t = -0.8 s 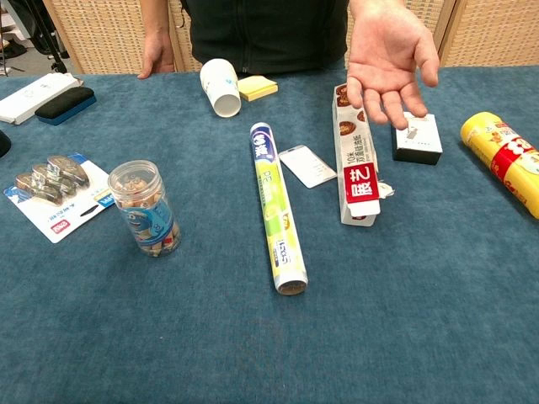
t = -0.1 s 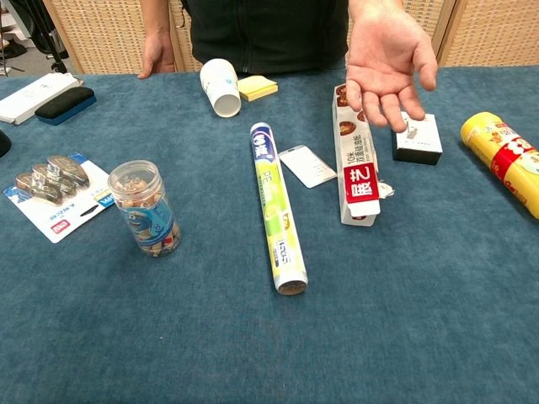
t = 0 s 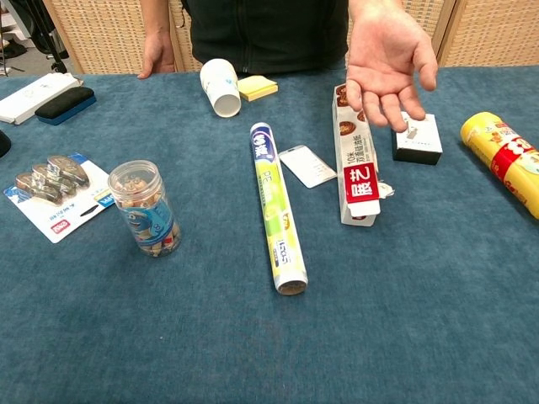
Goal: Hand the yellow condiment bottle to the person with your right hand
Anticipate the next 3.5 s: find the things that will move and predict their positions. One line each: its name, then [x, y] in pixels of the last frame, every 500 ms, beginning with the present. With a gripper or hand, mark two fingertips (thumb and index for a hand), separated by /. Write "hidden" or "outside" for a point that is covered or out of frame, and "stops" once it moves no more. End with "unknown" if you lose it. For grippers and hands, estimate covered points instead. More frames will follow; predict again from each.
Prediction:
yellow condiment bottle: [515, 165] [515, 165] [516, 163] [527, 124] hidden hidden [502, 2] [445, 36]
robot gripper: outside [508, 192]/[517, 114] [515, 203]/[529, 134] outside outside outside [507, 37]/[493, 0] [460, 78]/[437, 18]
human hand on the right: [430, 88]/[420, 118] [425, 91]/[415, 120] [427, 93]/[416, 121] [429, 91]/[419, 120] [432, 89]/[423, 118] [435, 90]/[425, 118] [436, 88]/[427, 116] [429, 73]/[418, 106]

